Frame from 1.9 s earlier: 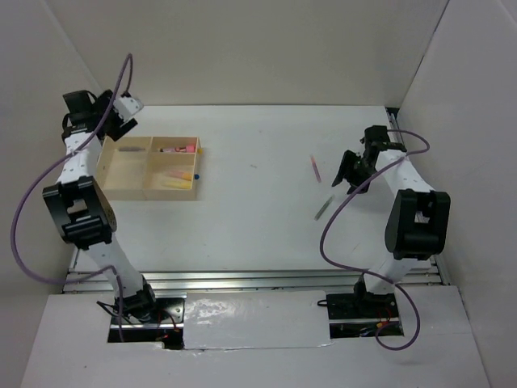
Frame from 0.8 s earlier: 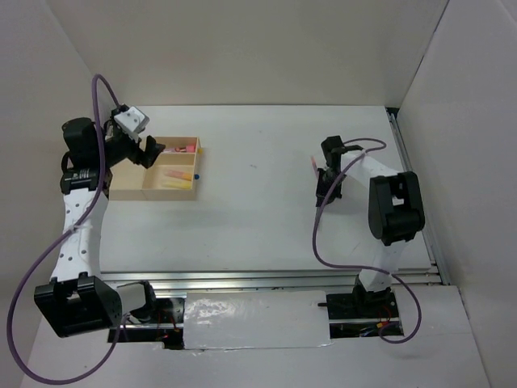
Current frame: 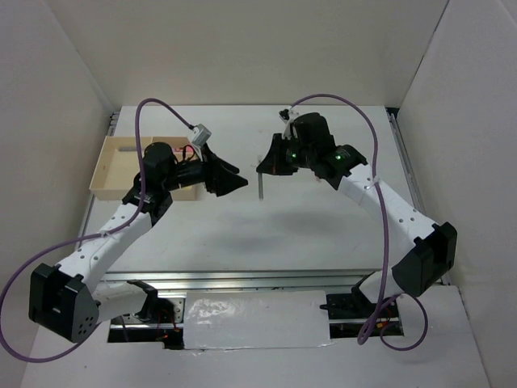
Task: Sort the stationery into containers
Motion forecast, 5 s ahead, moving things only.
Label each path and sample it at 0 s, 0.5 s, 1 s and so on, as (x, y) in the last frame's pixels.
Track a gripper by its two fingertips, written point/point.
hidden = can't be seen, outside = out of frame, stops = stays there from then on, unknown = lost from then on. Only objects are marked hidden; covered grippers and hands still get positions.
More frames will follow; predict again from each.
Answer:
grey pen: (260, 177) (246, 175) (238, 177) hidden hidden hidden hidden hidden hidden (128, 154) (128, 154)
robot's left gripper: (240, 171)/(248, 181) (248, 176)/(255, 181) (235, 179)/(237, 180) (124, 144)/(125, 146) (120, 151)/(120, 154) (130, 154)/(130, 156) (129, 154)/(129, 156) (125, 157)/(125, 164) (128, 148)/(130, 163) (113, 100)/(135, 119) (136, 123)/(158, 138)
robot's right gripper: (260, 168)/(260, 168) (244, 166)/(244, 166) (241, 160)/(257, 161) (285, 146)/(300, 148) (293, 153)/(308, 155) (303, 156)/(318, 160) (308, 160)/(324, 165) (308, 161)/(324, 165) (312, 160)/(328, 165) (307, 168)/(320, 169) (315, 163)/(315, 163)

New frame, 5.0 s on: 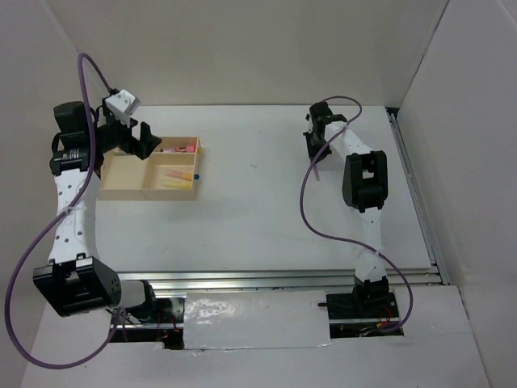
pink pen: (316, 168) (294, 143) (271, 148) (263, 148) (260, 146) (155, 132) (122, 149) hidden hidden hidden (128, 181)
robot's left gripper: (138, 123)/(160, 138) (214, 155)/(228, 167) (248, 140)/(261, 149) (257, 139)/(267, 145) (264, 144)/(267, 146) (155, 131)/(157, 133) (116, 152)/(117, 155) (136, 167)/(136, 170) (132, 167)/(132, 170) (132, 168)/(132, 175) (142, 111)/(157, 134)
robot's right gripper: (315, 163)/(315, 163) (291, 135)/(291, 135) (267, 138)/(267, 138) (260, 138)/(260, 138) (258, 136)/(258, 136) (298, 134)/(307, 135) (300, 152)/(309, 154) (301, 157)/(310, 160) (305, 157)/(314, 161) (305, 160)/(314, 164) (319, 158)/(337, 160)

